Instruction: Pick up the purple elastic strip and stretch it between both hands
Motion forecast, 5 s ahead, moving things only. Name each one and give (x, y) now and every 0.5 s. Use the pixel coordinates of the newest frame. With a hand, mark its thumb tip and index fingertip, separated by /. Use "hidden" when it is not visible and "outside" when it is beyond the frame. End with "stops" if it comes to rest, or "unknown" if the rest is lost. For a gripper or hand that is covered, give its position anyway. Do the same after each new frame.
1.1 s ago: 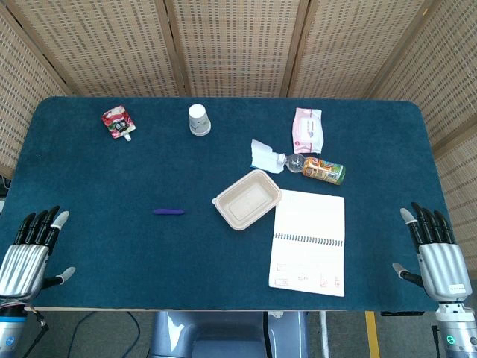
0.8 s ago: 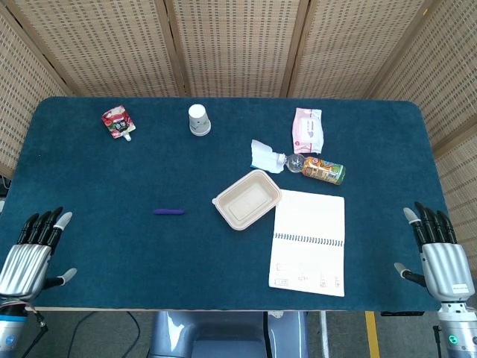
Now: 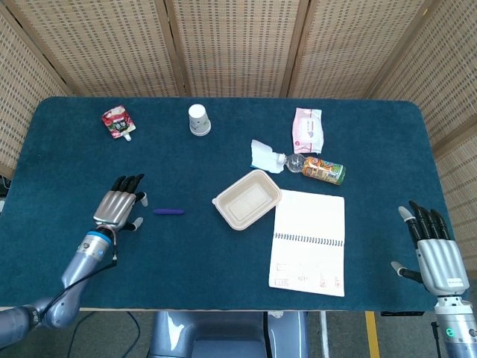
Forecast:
purple elastic strip: (169, 212) (169, 212) (169, 212) (169, 212) (169, 212) (168, 212) (167, 212) (160, 204) (160, 200) (195, 212) (222, 216)
left robot hand: (141, 220)/(145, 204) (152, 216)/(155, 202) (158, 217)/(160, 205) (162, 217)/(165, 206) (162, 215)/(164, 207) (162, 215)/(162, 207) (160, 214)/(162, 207) (153, 208)/(154, 201) (155, 206)/(155, 198) (190, 217)/(191, 209) (216, 220)/(218, 213)
right robot hand: (393, 263)/(400, 208) (393, 263)/(401, 208) (392, 264)/(399, 209) (392, 263)/(399, 208) (393, 263)/(399, 208) (393, 263)/(399, 208) (394, 264)/(400, 208) (391, 265)/(397, 210) (372, 262)/(374, 212) (336, 253)/(329, 213) (299, 246)/(289, 214)

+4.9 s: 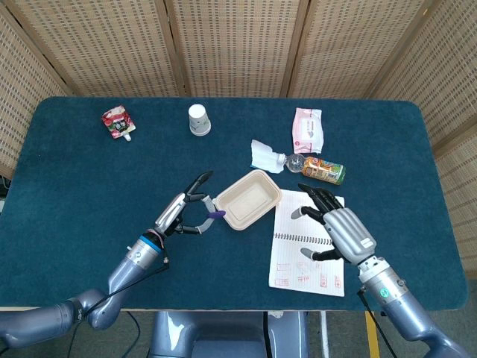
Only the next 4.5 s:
purple elastic strip: (217, 215) (239, 219) (249, 223) (251, 224) (251, 224) (250, 225) (249, 225) (249, 226) (248, 225) (244, 213)
left robot hand: (212, 219)/(213, 212) (234, 223)/(235, 216) (244, 227)/(244, 220) (245, 229)/(246, 221) (246, 228)/(247, 221) (246, 228)/(247, 222) (246, 229)/(247, 222) (246, 229)/(246, 222) (244, 228)/(245, 220) (220, 211)/(221, 205)
right robot hand: (303, 250)/(293, 217) (284, 232)/(276, 206) (271, 228)/(265, 212) (264, 228)/(260, 217) (262, 227)/(258, 218) (258, 228)/(254, 220) (256, 229)/(252, 222) (254, 230)/(251, 222) (254, 230)/(252, 224) (270, 221)/(267, 214)

